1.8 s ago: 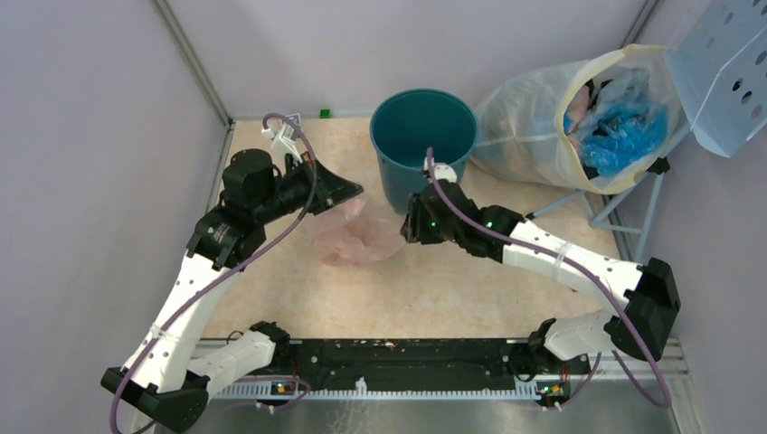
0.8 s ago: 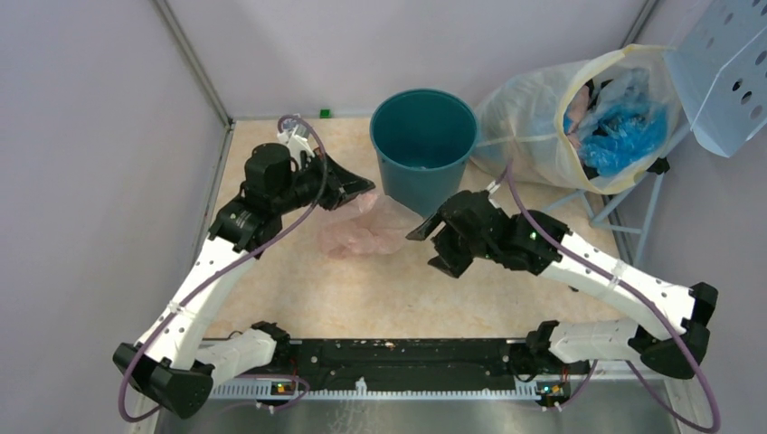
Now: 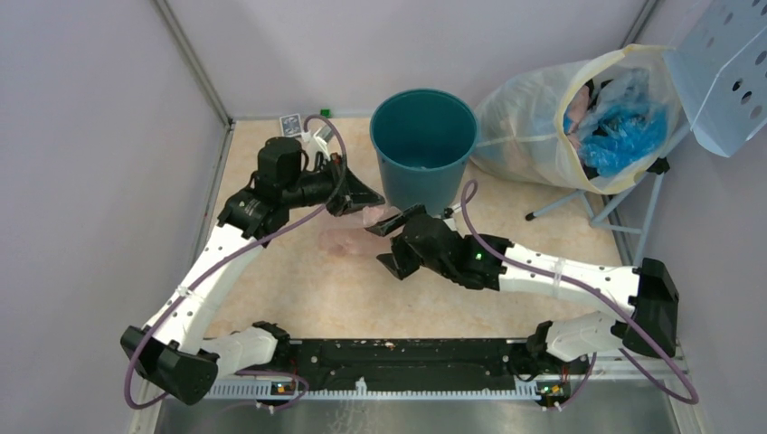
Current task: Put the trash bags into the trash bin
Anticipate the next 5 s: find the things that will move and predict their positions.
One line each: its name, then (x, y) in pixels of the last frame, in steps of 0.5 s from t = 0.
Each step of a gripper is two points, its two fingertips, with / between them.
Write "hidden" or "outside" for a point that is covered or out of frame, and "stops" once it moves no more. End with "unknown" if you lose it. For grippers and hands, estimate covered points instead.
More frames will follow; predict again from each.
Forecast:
pink translucent trash bag: (360, 233) (360, 232) (363, 230) (362, 223) (372, 231) (370, 245) (370, 194) (373, 115) (409, 108) stops
robot's left gripper: (384, 199)/(384, 199) (386, 199)/(386, 199) (386, 194)/(386, 194) (357, 171)/(357, 171) (309, 163)/(309, 163) (309, 179)/(309, 179) (284, 129)/(284, 129) (269, 60)/(269, 60) (358, 54)/(358, 54) (360, 7)/(360, 7) (374, 61)/(374, 61)
robot's right gripper: (368, 227)/(378, 254) (367, 233)/(376, 259) (368, 237)/(375, 255) (400, 257)/(400, 258) (470, 267)/(478, 269) (462, 286)/(479, 286) (450, 187)/(450, 187) (485, 78)/(486, 78) (489, 52)/(490, 52) (464, 49)/(464, 49) (455, 80)/(455, 81)

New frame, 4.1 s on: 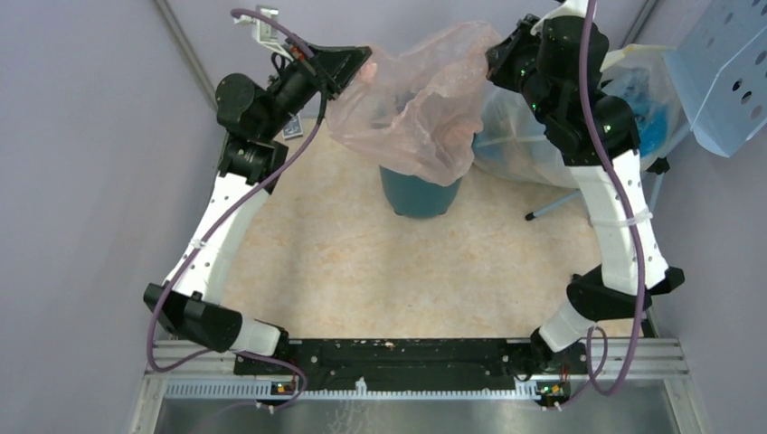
pink translucent trash bag: (413, 106) (410, 110) (406, 114) (402, 118) (400, 130) (421, 128) (435, 124) (429, 122) (422, 125) stops
robot's left gripper: (366, 46)/(366, 46) (360, 7)/(360, 7) (376, 76)/(376, 76) (371, 65)/(371, 65) (379, 82)/(379, 82) (393, 96)/(393, 96) (421, 100)/(421, 100) (406, 71)/(406, 71) (360, 95)/(360, 95) (361, 108)/(361, 108) (357, 107)/(357, 107)
robot's right gripper: (490, 50)/(490, 50) (459, 51)/(460, 51) (451, 98)/(452, 98) (443, 125)/(443, 125) (422, 166)/(422, 166) (498, 100)/(499, 100) (502, 112)/(502, 112) (496, 124)/(496, 124) (500, 144)/(515, 147) (471, 152)/(497, 162) (464, 143)/(488, 162)

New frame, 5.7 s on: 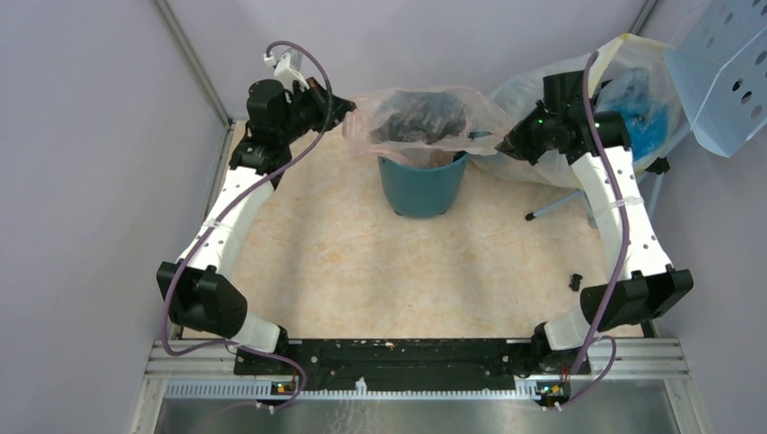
pink translucent trash bag: (424, 126) (433, 126) (425, 138) (418, 143) (422, 138) (421, 144) (415, 154) (410, 164) (407, 168) stops
teal trash bin: (423, 151) (423, 151) (423, 151) (423, 151) (423, 151) (422, 153) (415, 164) (409, 174) stops
robot's left gripper: (354, 104)/(354, 104) (376, 84)/(376, 84) (338, 144)/(338, 144) (334, 125)/(334, 125) (370, 112)/(370, 112) (379, 124)/(379, 124) (371, 135)/(371, 135) (353, 141)/(353, 141) (341, 148)/(341, 148) stops
robot's right gripper: (500, 147)/(500, 148) (512, 156)/(512, 157) (495, 186)/(495, 186) (501, 159)/(501, 159) (482, 145)/(485, 146) (464, 171)/(468, 172) (465, 179)/(477, 183) (481, 146)/(499, 150) (422, 149)/(439, 134) (415, 149)/(431, 124) (418, 152)/(425, 138)

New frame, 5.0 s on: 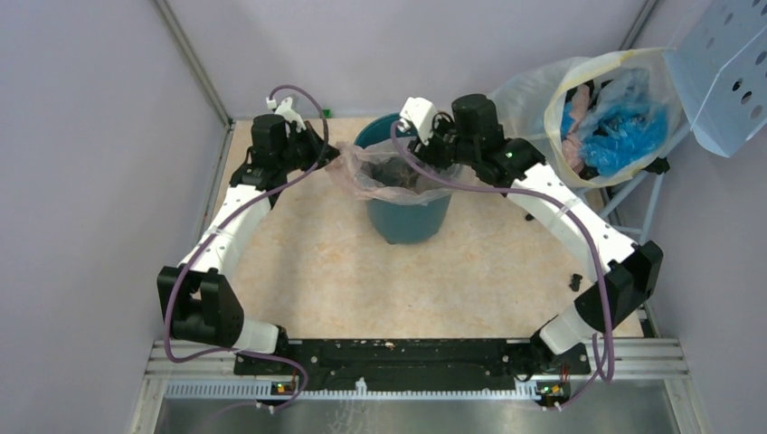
pink translucent trash bag: (404, 170) (406, 160) (407, 154) (409, 153) (410, 153) (410, 152) (408, 154) (404, 158) (404, 161) stops
robot's left gripper: (338, 152)/(338, 152) (338, 148)/(338, 148) (338, 150)/(338, 150) (346, 160)/(346, 160) (347, 175)/(347, 175) (345, 171)/(345, 171) (349, 178)/(349, 178) (357, 187)/(357, 187) (352, 200)/(352, 200) (348, 184)/(348, 184) (346, 187)/(349, 186)
robot's right gripper: (417, 153)/(425, 138) (414, 118)/(414, 118) (423, 104)/(423, 104) (430, 110)/(434, 110) (440, 114)/(461, 115) (458, 129)/(479, 128) (470, 173)/(473, 173) (462, 206)/(470, 207) (452, 210)/(458, 211) (454, 210)/(459, 211) (453, 197)/(470, 199)

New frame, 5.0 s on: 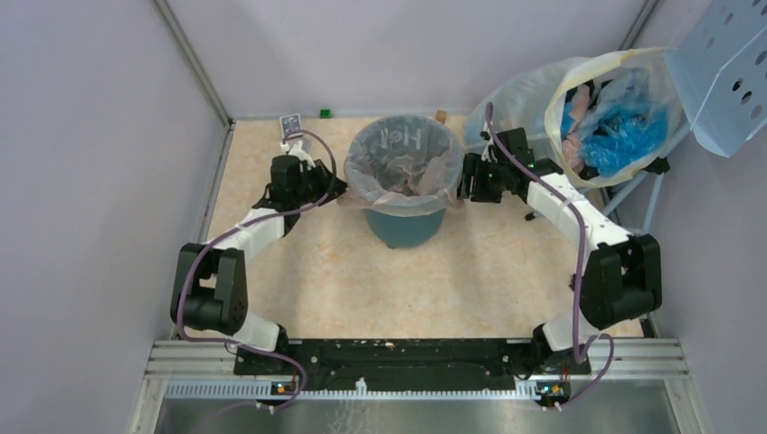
robot's left gripper: (345, 187)/(349, 185) (325, 185)/(335, 177) (350, 200)/(351, 199) (358, 200)/(358, 200) (359, 201)/(359, 201) (360, 200)/(360, 200) (361, 195)/(361, 195) (349, 190)/(349, 189) (308, 179)/(325, 172) (302, 204)/(330, 197) (305, 233)/(334, 231)
robot's right gripper: (454, 196)/(471, 198) (462, 185)/(480, 187) (448, 132)/(449, 131) (406, 184)/(407, 184) (413, 216)/(414, 215) (410, 234)/(410, 234) (411, 220)/(411, 220) (412, 193)/(412, 193) (431, 161)/(461, 150) (473, 220)/(503, 213) (484, 239)/(519, 238)

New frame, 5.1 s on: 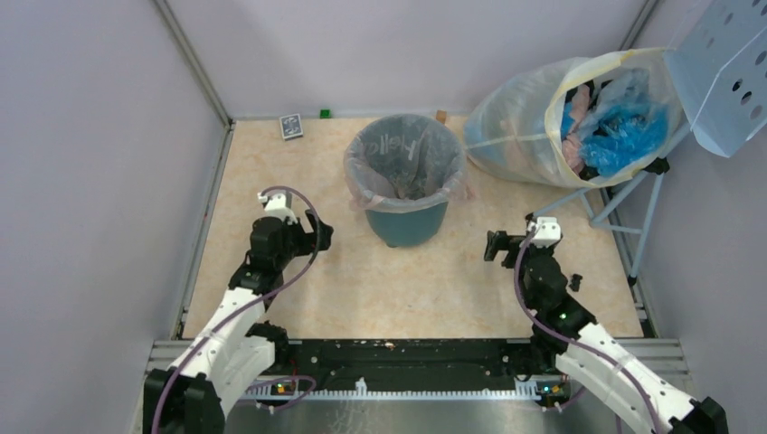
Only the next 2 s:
robot's left gripper: (301, 233)/(330, 228) (291, 224)/(321, 218) (267, 222)/(297, 214) (283, 205)/(312, 206) (285, 212)/(315, 214)
robot's right gripper: (491, 231)/(527, 232) (525, 224)/(559, 232) (517, 207)/(551, 212) stops

